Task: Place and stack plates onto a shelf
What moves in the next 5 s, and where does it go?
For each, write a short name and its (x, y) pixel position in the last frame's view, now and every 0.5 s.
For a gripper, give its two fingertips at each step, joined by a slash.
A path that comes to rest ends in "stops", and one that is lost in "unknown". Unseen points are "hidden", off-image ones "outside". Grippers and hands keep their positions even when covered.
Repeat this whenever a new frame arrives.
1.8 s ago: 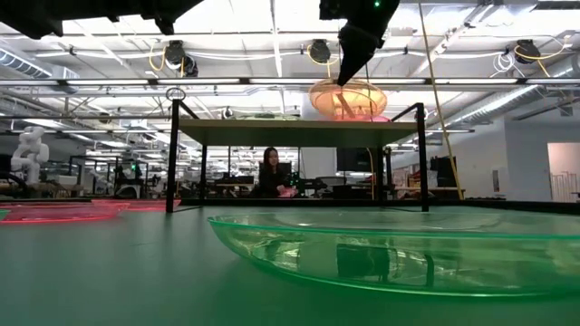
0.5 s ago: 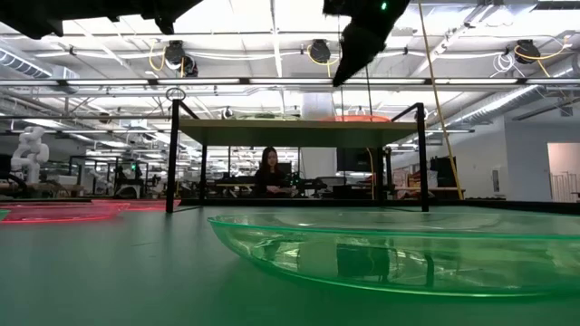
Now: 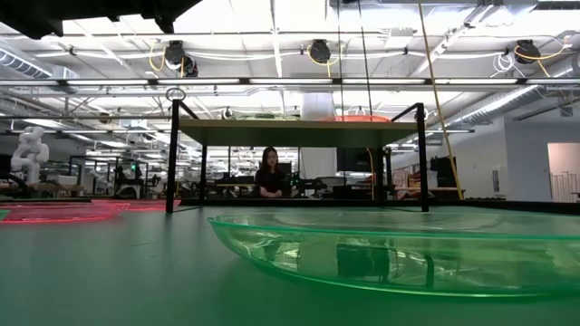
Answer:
robot's left gripper: outside outside outside (213, 1)/outside (193, 46)/(188, 41) (184, 52)/(178, 47) (182, 58)/(176, 52) (168, 107)/(167, 103) (147, 140)/(148, 140) (136, 149)/(138, 149) (156, 134)/(156, 134)
robot's right gripper: outside/(345, 0) outside/(339, 6) outside/(344, 4) outside/(344, 1) (360, 33)/(359, 46) (387, 43)/(385, 59) (386, 34)/(382, 47) (383, 31)/(382, 43) (384, 17)/(382, 30) (356, 18)/(357, 26) (355, 11)/(360, 16)

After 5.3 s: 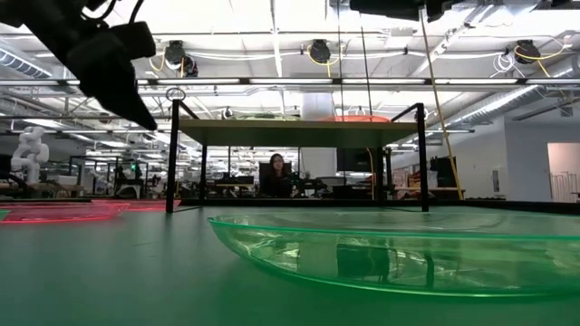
pink translucent plate: (62, 212) (62, 212) (62, 212) (62, 212) (62, 212) (62, 212) (62, 212) (61, 212) (61, 212) (60, 213) (63, 180)
robot's left gripper: (158, 129)/(157, 126) (192, 79)/(190, 74) (202, 60)/(200, 56) (212, 56)/(212, 53) (210, 64)/(210, 63) (168, 119)/(167, 120) (142, 140)/(139, 140) (143, 168)/(140, 166) (48, 177)/(31, 175) (6, 225)/outside (5, 199)/(4, 199)
robot's right gripper: (354, 6)/(359, 10) (328, 17)/(333, 22) (321, 26)/(326, 30) (309, 45)/(314, 48) (300, 62)/(306, 64) (308, 33)/(313, 37) (317, 41)/(320, 44) (321, 50)/(324, 53) (323, 44)/(326, 48) (323, 42)/(326, 47) (329, 18)/(331, 25)

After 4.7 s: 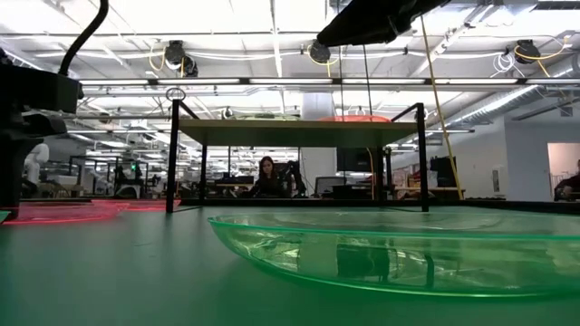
pink translucent plate: (60, 213) (65, 158) (230, 34) (265, 91) (268, 111) (266, 115) stops
robot's left gripper: (3, 226)/outside (34, 141)/(34, 141) (210, 31)/(210, 31) (250, 84)/(250, 84) (254, 112)/(252, 113) (244, 81)/(239, 86) outside outside outside outside outside
robot's right gripper: (323, 41)/(326, 46) outside outside outside outside outside outside outside (570, 109)/(538, 127) outside outside

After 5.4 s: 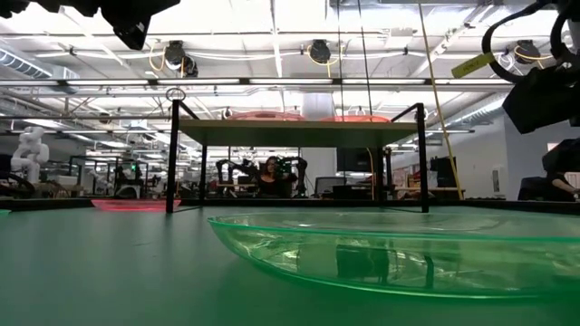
green translucent plate: hidden hidden (439, 63) (368, 36) (362, 75) (355, 114) stops
robot's left gripper: outside outside outside outside outside outside (181, 35)/(175, 21) (142, 111)/(143, 111) (121, 169)/(123, 178) (119, 203)/(120, 213) (123, 210)/(123, 211)
robot's right gripper: outside outside (439, 51)/(439, 51) (397, 40)/(397, 40) (378, 89)/(378, 89) (380, 101)/(384, 103) (357, 19)/(360, 34) outside outside stops

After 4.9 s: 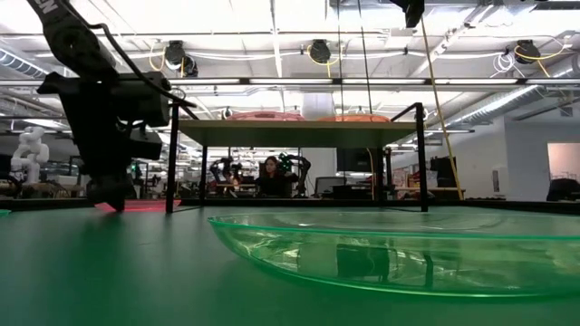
pink translucent plate: (137, 205) (119, 188) (122, 142) (211, 33) (261, 59) (266, 113) stops
robot's left gripper: (123, 207)/(124, 212) (105, 210)/(105, 210) (102, 135)/(102, 135) outside (244, 76)/(244, 76) (247, 106)/(243, 110) (242, 75)/(237, 81) outside outside outside outside
robot's right gripper: outside outside outside outside outside outside outside outside/(369, 6) (377, 0)/(375, 18) (373, 8)/(372, 26) (388, 81)/(387, 93)

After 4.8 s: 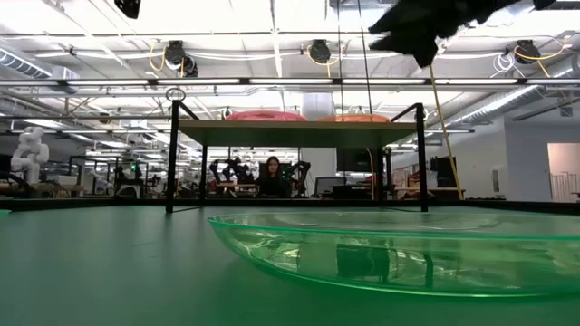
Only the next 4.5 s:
robot's right gripper: (372, 30)/(371, 46) (395, 89)/(391, 103) (406, 82)/(399, 99) (408, 100)/(399, 117) (422, 145)/(412, 160) (406, 131)/(399, 152) (429, 138)/(419, 160) (429, 188)/(415, 207) (425, 212)/(421, 226) (425, 188)/(421, 208)

